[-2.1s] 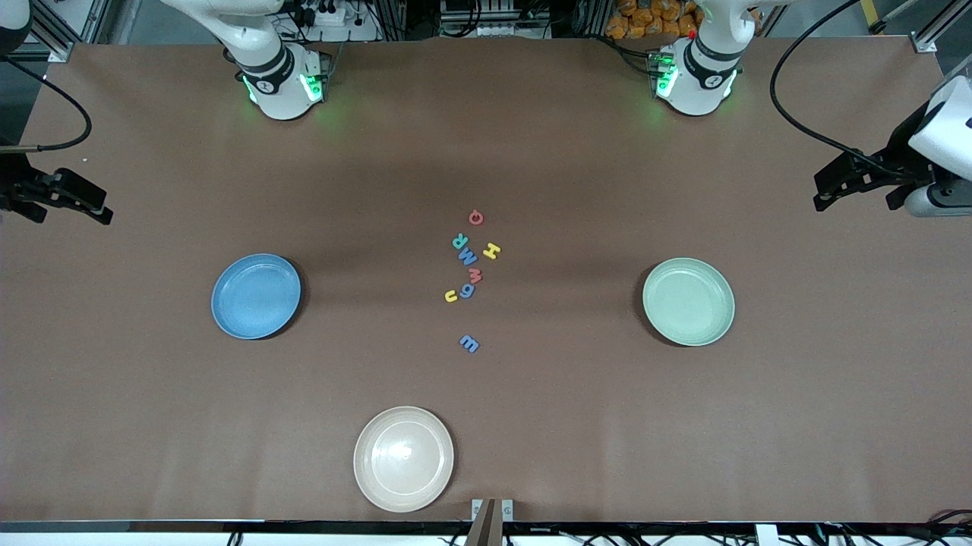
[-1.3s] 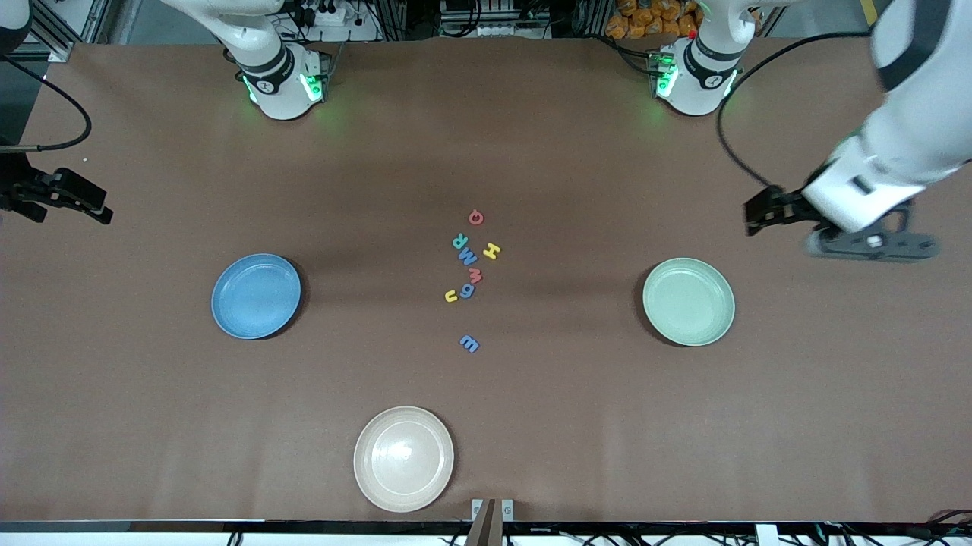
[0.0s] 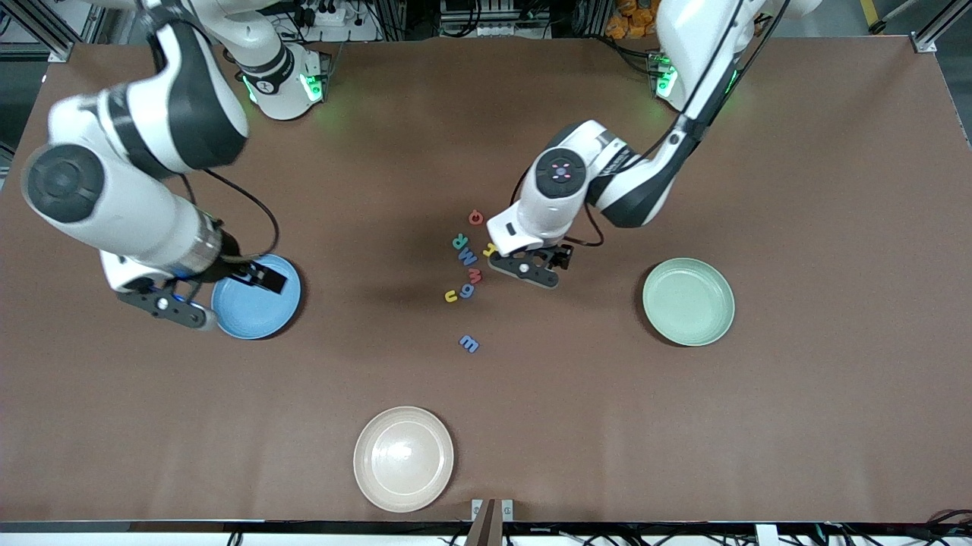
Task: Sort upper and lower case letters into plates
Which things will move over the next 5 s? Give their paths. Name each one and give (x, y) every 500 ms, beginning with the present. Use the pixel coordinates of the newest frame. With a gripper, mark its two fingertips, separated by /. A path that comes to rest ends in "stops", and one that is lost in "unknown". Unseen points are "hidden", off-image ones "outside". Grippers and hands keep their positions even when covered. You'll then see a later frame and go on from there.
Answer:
robot's left gripper: (506, 251)/(546, 266) (483, 252)/(520, 263) (479, 251)/(513, 261) (479, 250)/(510, 260) (478, 248)/(509, 258) (478, 249)/(506, 258) (486, 252)/(499, 256) (515, 288)/(531, 291) (600, 324)/(617, 323) (680, 331)/(697, 331) (680, 317)/(696, 319)
robot's right gripper: (234, 271)/(281, 289) (293, 288)/(332, 315) (302, 289)/(339, 319) (318, 286)/(354, 316) (333, 281)/(368, 312) (366, 275)/(396, 309) (369, 279)/(396, 314) (363, 282)/(390, 318) (411, 272)/(436, 307) (433, 274)/(454, 308) (439, 273)/(459, 306)

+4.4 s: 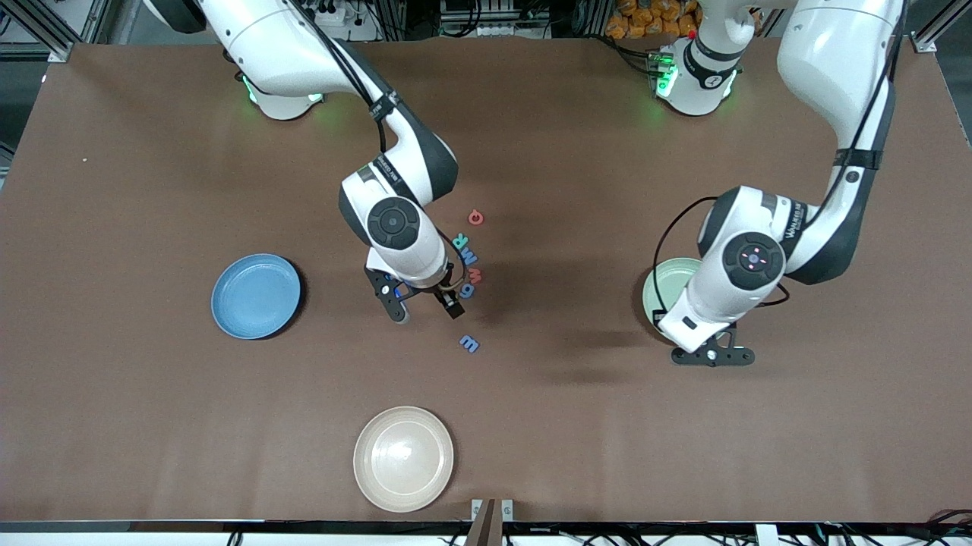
robot's left gripper: (670, 333)/(687, 333) (682, 323)/(698, 325) (674, 301)/(701, 304) (666, 284)/(714, 291) (653, 272)/(705, 282) (645, 263)/(697, 274) (646, 260)/(700, 270) (635, 256)/(688, 265) (575, 236)/(625, 245) (497, 220)/(540, 228) (456, 214)/(496, 219)
robot's right gripper: (433, 272)/(454, 306) (439, 272)/(459, 305) (440, 274)/(459, 306) (441, 277)/(460, 309) (441, 278)/(460, 309) (445, 282)/(460, 307) (450, 290)/(457, 301) (449, 290)/(454, 299) (380, 307)/(389, 315) (272, 321)/(282, 327) (240, 308)/(250, 313)

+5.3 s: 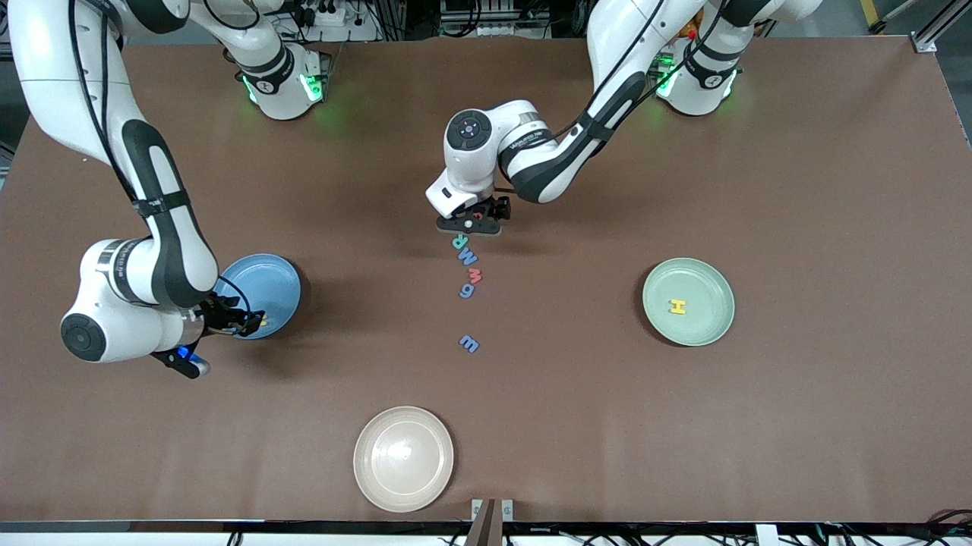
robot's left gripper: (454, 217)/(493, 221) (454, 218)/(491, 221) (455, 218)/(489, 221) (457, 221)/(489, 222) (459, 220)/(487, 221) (464, 219)/(479, 219) (476, 242)/(491, 241) (537, 273)/(553, 270) (637, 310)/(654, 308) (667, 305)/(683, 304) (668, 304)/(702, 304)
robot's right gripper: (238, 301)/(260, 314) (261, 309)/(296, 332) (308, 338)/(340, 363) (357, 348)/(388, 371) (419, 341)/(447, 368) (429, 340)/(456, 368) (427, 344)/(453, 372) (446, 335)/(472, 362) (454, 329)/(479, 356) stops

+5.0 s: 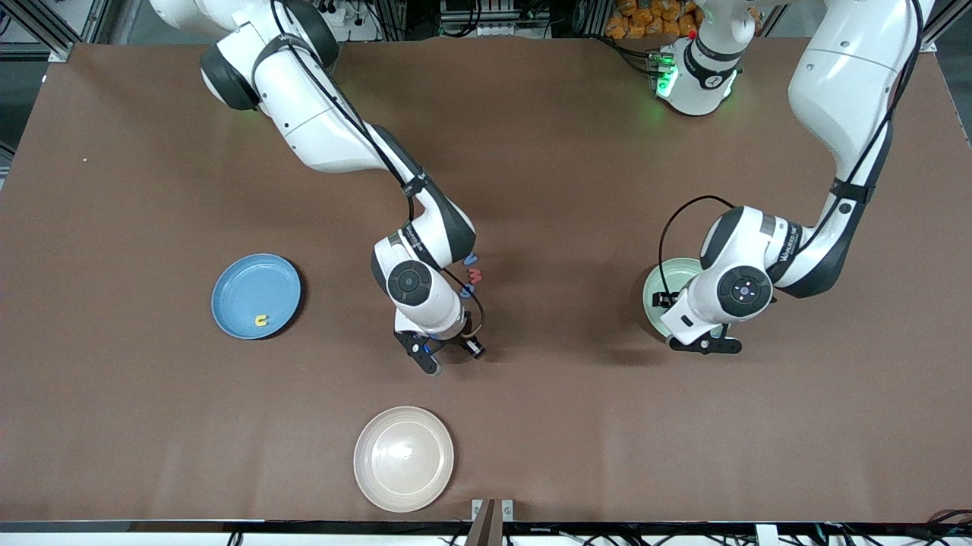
blue letter m: (469, 343) (469, 343) hidden hidden hidden hidden (272, 296) (272, 296) (272, 296) (272, 296) hidden
robot's left gripper: (665, 304)/(702, 305) (641, 292)/(688, 297) (598, 272)/(647, 278) (523, 241)/(569, 246) (464, 237)/(504, 243) (457, 256)/(496, 249) (454, 259)/(484, 237) (453, 263)/(481, 238) (453, 267)/(480, 241) (455, 267)/(479, 245) (457, 266)/(475, 250)
robot's right gripper: (461, 334)/(478, 351) (464, 337)/(476, 350) (436, 336)/(449, 348) (341, 339)/(358, 348) (264, 331)/(281, 336) (243, 305)/(260, 307) (241, 293)/(269, 299) (237, 299)/(273, 308) (268, 297)/(303, 309) (279, 298)/(313, 314) (284, 298)/(319, 315)

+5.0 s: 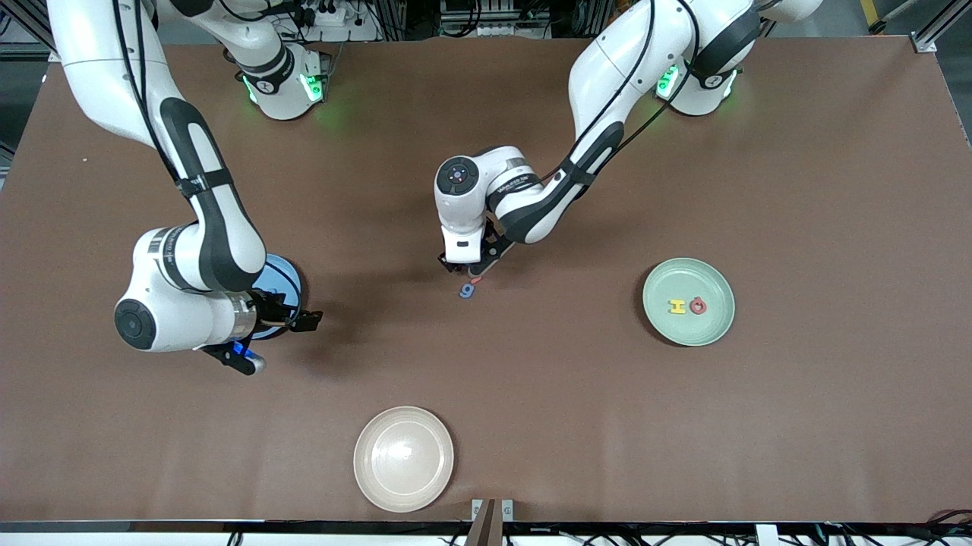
robot's left gripper: (457, 267)/(476, 249) (465, 278)/(476, 269) (496, 292)/(510, 283) (612, 317)/(627, 311) (677, 313)/(692, 310) (659, 306)/(692, 303) (677, 301)/(724, 297) (673, 277)/(726, 275) (673, 256)/(729, 253) (673, 256)/(729, 253) (623, 256)/(674, 258)
robot's right gripper: (285, 298)/(319, 315) (259, 303)/(296, 318) (210, 300)/(250, 316) (188, 291)/(230, 308) (290, 284)/(330, 306) (389, 298)/(425, 318) (445, 288)/(479, 307) (447, 286)/(480, 305) (446, 281)/(479, 299) (448, 281)/(477, 297) (455, 285)/(474, 296)

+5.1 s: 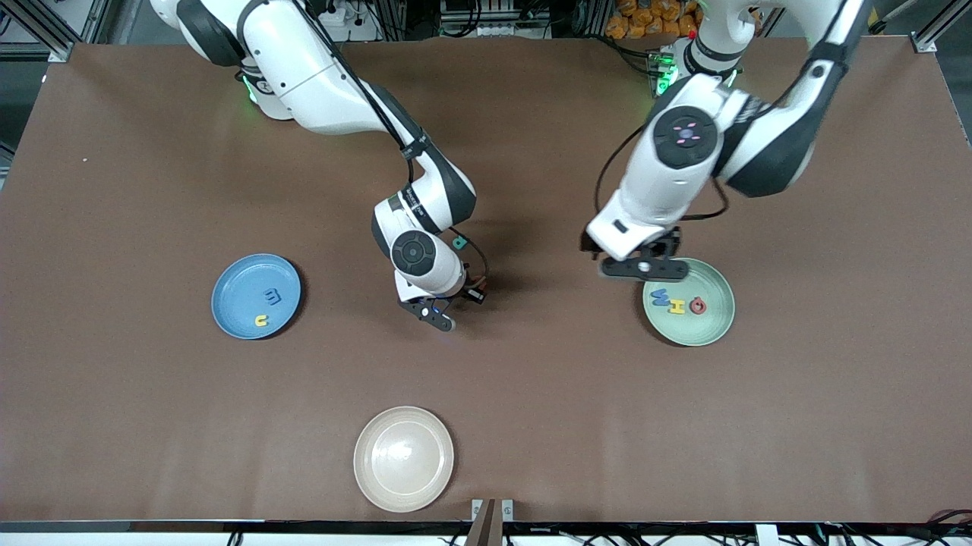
robot's left gripper: (592, 257)/(642, 258) (537, 249)/(582, 248) (533, 252)/(578, 250) (482, 246)/(525, 241) (449, 244)/(489, 250) (435, 235)/(469, 251) (433, 229)/(463, 249) (444, 236)/(466, 253) (446, 238)/(463, 250) (449, 236)/(459, 244) (495, 245)/(506, 250)
robot's right gripper: (457, 287)/(473, 295) (461, 288)/(470, 293) (420, 298)/(431, 302) (304, 312)/(317, 314) (253, 302)/(264, 302) (239, 298)/(263, 298) (244, 305)/(282, 308) (290, 309)/(328, 317) (317, 308)/(355, 318) (348, 305)/(385, 318) (361, 301)/(398, 317)

